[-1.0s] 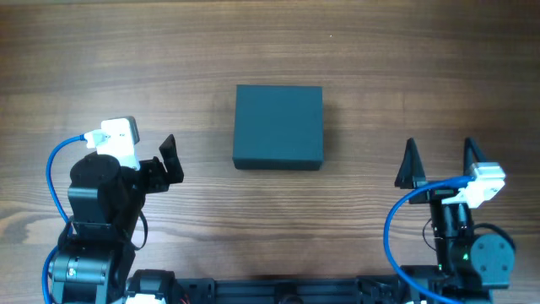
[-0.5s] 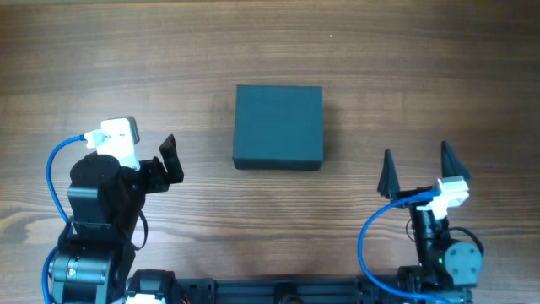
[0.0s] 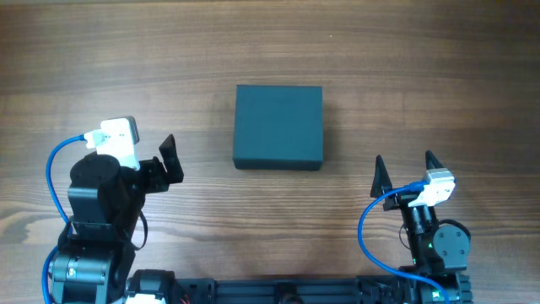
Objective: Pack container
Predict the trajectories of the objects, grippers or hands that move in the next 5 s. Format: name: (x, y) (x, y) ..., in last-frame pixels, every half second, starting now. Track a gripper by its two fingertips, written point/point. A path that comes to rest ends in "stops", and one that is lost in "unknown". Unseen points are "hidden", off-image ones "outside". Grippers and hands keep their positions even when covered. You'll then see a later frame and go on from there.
robot's left gripper: (120, 143)/(171, 137) (120, 143)/(171, 137) (123, 149)/(174, 145) (136, 152)/(186, 160) (142, 156)/(187, 158) (154, 158)/(199, 166) stops

